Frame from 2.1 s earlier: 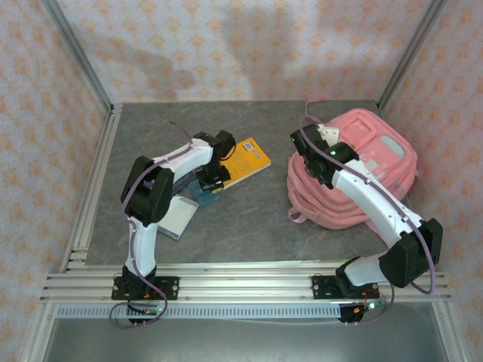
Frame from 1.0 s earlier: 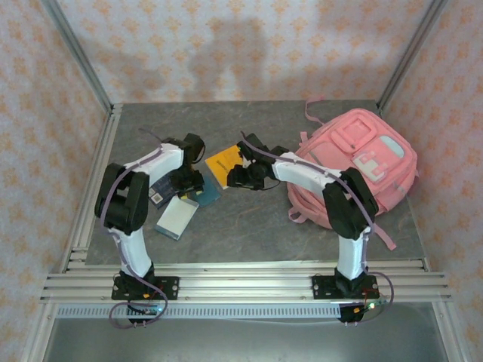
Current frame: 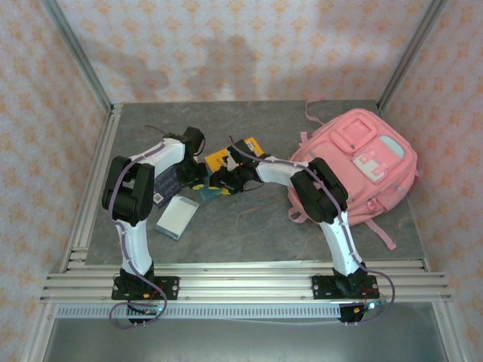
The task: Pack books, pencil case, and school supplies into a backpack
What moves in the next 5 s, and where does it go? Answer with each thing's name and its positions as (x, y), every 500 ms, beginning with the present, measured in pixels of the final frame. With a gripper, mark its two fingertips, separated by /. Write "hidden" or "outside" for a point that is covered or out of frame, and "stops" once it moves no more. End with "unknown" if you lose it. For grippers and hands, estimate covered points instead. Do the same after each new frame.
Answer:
teal wallet: (209, 188) (215, 185) (230, 170) (234, 158) (237, 152) (235, 153) (233, 161) (233, 172) (232, 174) (232, 175) (237, 175)
pink backpack: (352, 169) (352, 169) (352, 169) (352, 169) (352, 169) (352, 169) (352, 169) (352, 168) (353, 168) (343, 170) (333, 172)
robot's left gripper: (203, 188)/(203, 188) (199, 189)/(209, 185) (211, 176)/(225, 166) (233, 169)/(243, 159) (239, 159)/(242, 155) (240, 156)/(241, 154) (234, 171)/(236, 169) (234, 176)/(236, 174) (233, 180)/(235, 179) (233, 180)/(235, 179) (242, 179)/(244, 178)
robot's right gripper: (207, 191)/(214, 193) (215, 192)/(216, 193) (235, 180)/(235, 180) (237, 170)/(238, 170) (239, 165)/(240, 165) (242, 165)/(249, 168) (297, 179)/(317, 172) (303, 175)/(318, 166) (302, 177)/(306, 175) (293, 169)/(293, 169) (293, 156)/(293, 156)

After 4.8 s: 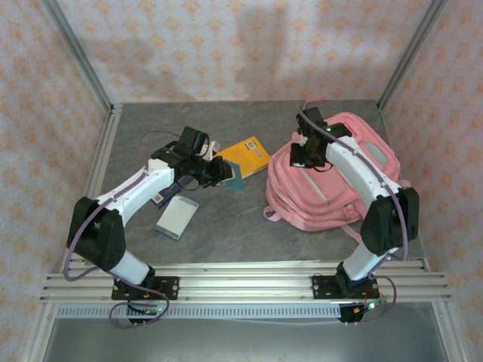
teal wallet: (232, 175) (245, 174) (239, 186) (250, 176) hidden hidden (294, 189) (297, 192) (308, 200) hidden hidden
flat white and grey case: (177, 217) (177, 217) (177, 217) (177, 217) (177, 217) (177, 217) (177, 217) (177, 217) (177, 217) (177, 217) (190, 217)
pink backpack: (333, 172) (333, 173) (333, 173) (326, 174) (315, 172) (309, 170) (314, 167) (316, 171) (322, 173) (329, 175) (331, 175)
robot's left gripper: (233, 180)/(235, 179) (249, 179)/(251, 178) (241, 190)/(243, 189) (246, 178)/(248, 177) (266, 180)/(268, 179) (295, 176)/(296, 175) (323, 171)/(330, 161) (300, 186)/(315, 177) (263, 183)/(280, 178) (181, 195)/(198, 185) (184, 203)/(193, 199)
robot's right gripper: (292, 165)/(292, 165) (291, 159)/(301, 158) (282, 178)/(292, 176) (296, 158)/(296, 158) (293, 140)/(293, 140) (289, 133)/(289, 133) (290, 129)/(290, 129) (300, 136)/(300, 136) (313, 145)/(313, 145) (295, 151)/(308, 147) (273, 170)/(283, 167)

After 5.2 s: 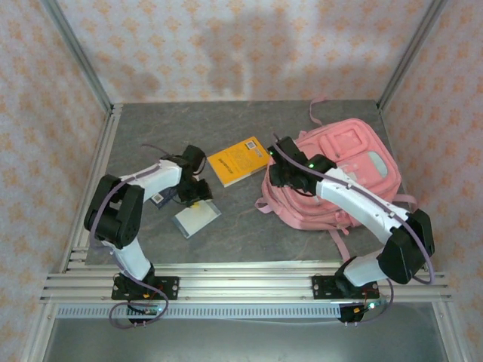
flat white and grey case: (196, 217) (202, 220) (209, 222) (209, 222) (209, 222) (214, 219) (215, 212) (212, 212) (210, 207) (207, 196) (206, 194)
robot's left gripper: (202, 206)/(211, 202) (201, 198)/(216, 192) (183, 227)/(197, 220) (187, 230)/(198, 223) (191, 228)/(202, 221) (196, 224)/(204, 217) (208, 210)/(214, 204) (205, 216)/(212, 210) (199, 208)/(201, 207) (201, 197)/(203, 195) (201, 197)/(203, 196)
robot's right gripper: (270, 180)/(279, 176) (233, 199)/(240, 197) (223, 219)/(229, 218) (222, 221)/(225, 221) (223, 220)/(226, 220) (226, 216)/(229, 216) (226, 216)/(229, 216) (227, 217)/(230, 218) (234, 201)/(245, 200) (264, 183)/(277, 178) (266, 190)/(275, 187)

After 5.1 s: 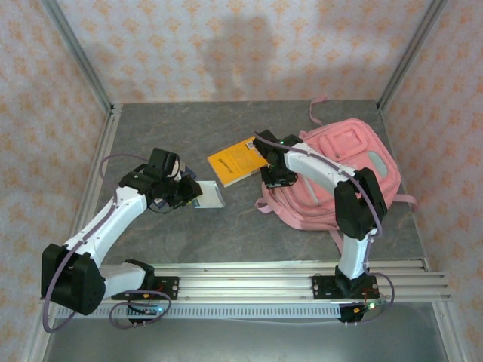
flat white and grey case: (206, 195) (209, 194) (252, 172) (300, 170) hidden hidden hidden hidden hidden hidden hidden
yellow book: (239, 161) (239, 161) (239, 161) (239, 161) (239, 161) (239, 161) (239, 161) (239, 161) (241, 165) (241, 178) (231, 201)
robot's left gripper: (201, 198)/(203, 196) (204, 197)/(206, 195) (248, 176)/(250, 175) (296, 173)/(298, 172) (332, 171)/(345, 161) (314, 180)/(333, 172) (262, 163)/(279, 157) (222, 142)/(241, 137) (227, 150)/(243, 147) (223, 185)/(239, 184) (210, 203)/(228, 200)
robot's right gripper: (268, 190)/(273, 188) (273, 183)/(273, 183) (287, 161)/(287, 161) (300, 151)/(300, 151) (304, 145)/(304, 145) (308, 147)/(308, 147) (302, 167)/(302, 167) (283, 170)/(298, 168) (263, 165)/(272, 166) (254, 167)/(262, 167) (237, 193)/(243, 191)

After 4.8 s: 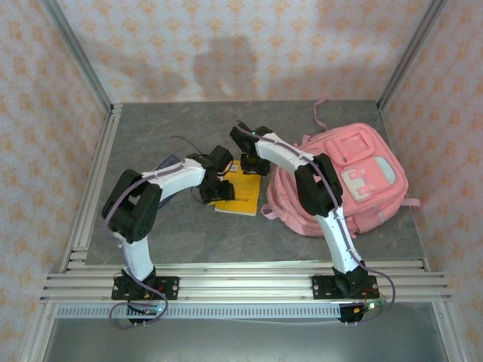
yellow book: (239, 187) (223, 216) (224, 219) (224, 219) (227, 215) (229, 214) (229, 212) (230, 201) (230, 187) (231, 173) (232, 162)
robot's left gripper: (219, 203)/(232, 202) (196, 213)/(214, 209) (198, 220)/(214, 215) (206, 219)/(218, 215) (211, 221)/(221, 217) (212, 223)/(221, 218) (204, 215)/(219, 207) (198, 204)/(214, 190) (212, 188)/(220, 172) (219, 175)/(220, 174) (221, 160)/(222, 157)
robot's right gripper: (246, 179)/(254, 178) (234, 208)/(241, 206) (238, 216)/(249, 214) (233, 219)/(242, 220) (236, 203)/(241, 204) (233, 206)/(238, 208) (237, 207)/(237, 207) (233, 186)/(233, 186) (235, 163)/(235, 164) (241, 164)/(246, 169) (239, 166)/(250, 182)

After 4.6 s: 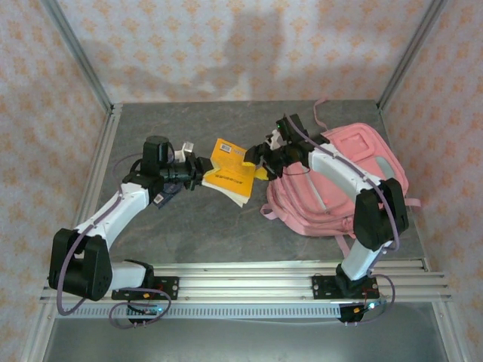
yellow book: (231, 170) (233, 160) (235, 150) (240, 144) (247, 140) (254, 137) (255, 136) (255, 136) (244, 153) (225, 182) (218, 193)
robot's left gripper: (220, 173)/(221, 171) (221, 155)/(222, 153) (223, 153)/(223, 150) (224, 163)/(225, 161) (223, 163)/(229, 152) (223, 162)/(230, 143) (235, 150)/(238, 140) (243, 141)/(244, 138) (232, 149)/(234, 147) (212, 181)/(215, 179) (209, 192)/(212, 191)
robot's right gripper: (240, 167)/(250, 175) (239, 161)/(248, 180) (237, 134)/(238, 148) (244, 145)/(247, 152) (255, 145)/(256, 147) (263, 135)/(264, 138) (260, 133)/(261, 135) (263, 137)/(263, 140) (266, 148)/(279, 158) (284, 176)/(306, 173) (286, 189)/(296, 187)

